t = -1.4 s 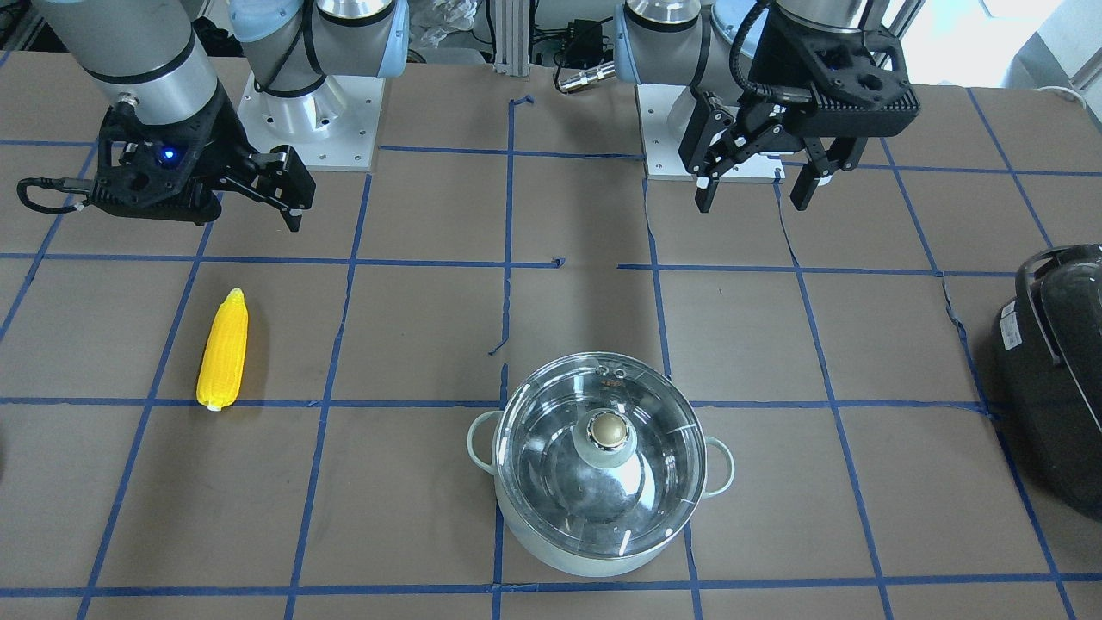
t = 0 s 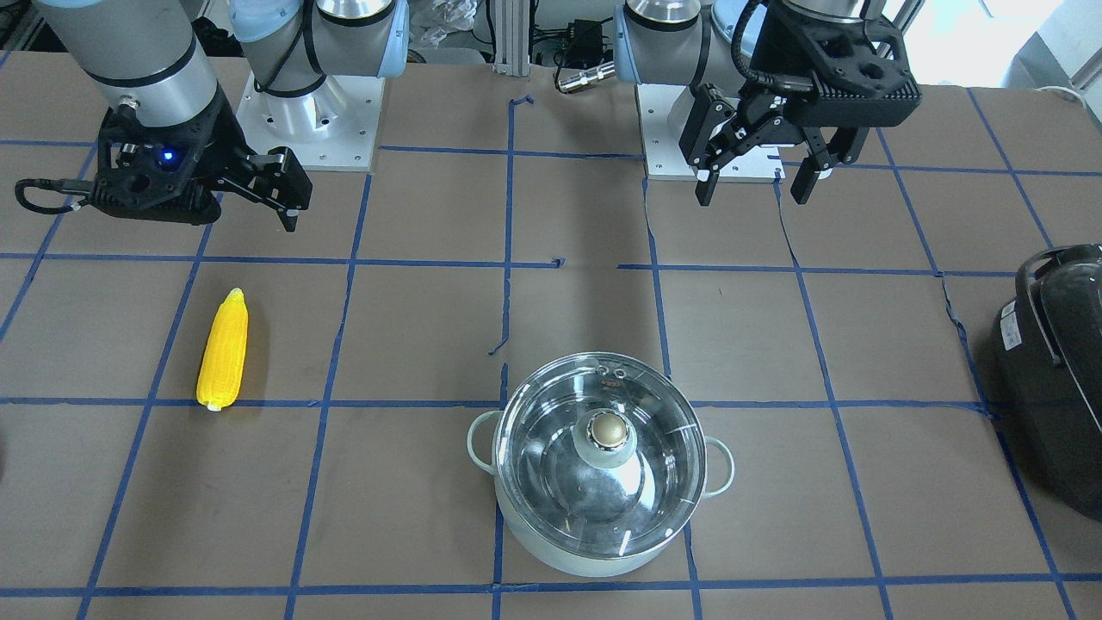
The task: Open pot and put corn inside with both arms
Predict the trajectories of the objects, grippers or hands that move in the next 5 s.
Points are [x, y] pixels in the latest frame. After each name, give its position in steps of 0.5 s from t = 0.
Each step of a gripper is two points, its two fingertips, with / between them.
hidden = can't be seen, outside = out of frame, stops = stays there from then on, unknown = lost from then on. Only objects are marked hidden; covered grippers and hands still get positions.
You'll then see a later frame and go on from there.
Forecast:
robot's left gripper: [792, 201]/[705, 203] [795, 200]/[707, 202] [794, 197]/[707, 199] [795, 197]/[709, 199] [793, 196]/[706, 197] [789, 194]/[702, 194] [789, 194]/[702, 194] [786, 205]/[700, 206] [769, 290]/[690, 297] [716, 380]/[636, 392] [662, 428]/[584, 435]
robot's right gripper: [291, 228]/[204, 222] [291, 229]/[205, 223] [292, 230]/[206, 224] [292, 231]/[206, 225] [287, 234]/[202, 227] [276, 254]/[192, 249] [200, 282]/[122, 279] [220, 323]/[150, 324] [253, 345]/[190, 348] [255, 358]/[194, 362] [237, 371]/[207, 372]

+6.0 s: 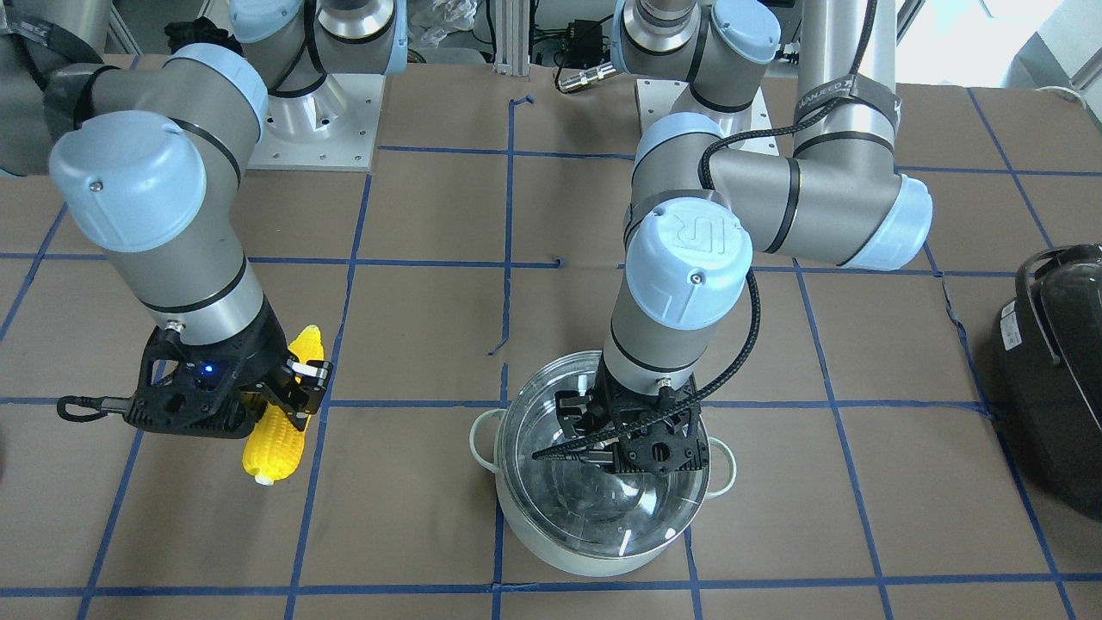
yellow corn cob: [284, 406] [365, 422] [447, 438] [528, 454] [553, 460] [573, 465] [593, 471] stops
glass pot lid with knob: [599, 451] [673, 427] [747, 402] [821, 377] [831, 384] [835, 394] [840, 403] stops
robot's left gripper: [631, 441]/[590, 443] [647, 430]/[603, 431] [761, 398]/[718, 401] [851, 372]/[811, 371] [886, 383]/[850, 382] [881, 398]/[846, 397] [863, 397]/[831, 397] [863, 396]/[829, 395] [884, 396]/[821, 394] [864, 346]/[790, 342] [799, 247]/[715, 243]
robot's right gripper: [305, 424]/[271, 421] [340, 434]/[313, 432] [407, 453]/[380, 449] [537, 473]/[508, 470] [600, 468]/[572, 471] [615, 475]/[577, 484] [629, 437]/[549, 457] [516, 398]/[432, 405] [368, 323]/[280, 325] [338, 257]/[252, 257] [333, 236]/[246, 235]

